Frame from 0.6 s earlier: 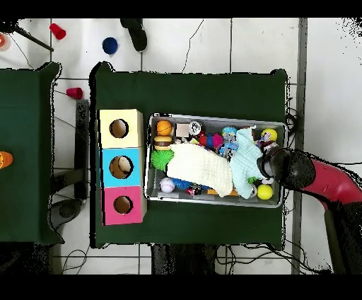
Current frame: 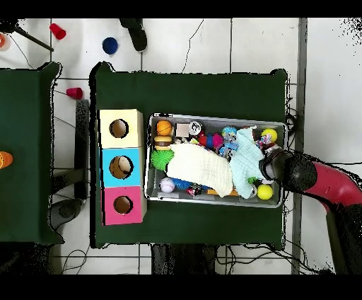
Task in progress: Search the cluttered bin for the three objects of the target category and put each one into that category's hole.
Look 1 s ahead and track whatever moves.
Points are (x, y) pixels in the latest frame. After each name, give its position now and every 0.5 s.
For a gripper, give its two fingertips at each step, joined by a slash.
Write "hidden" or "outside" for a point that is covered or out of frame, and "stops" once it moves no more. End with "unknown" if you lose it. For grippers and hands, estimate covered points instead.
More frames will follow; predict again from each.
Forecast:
robot gripper: (261, 152)/(258, 162) (260, 158)/(256, 168) (259, 160)/(255, 170)

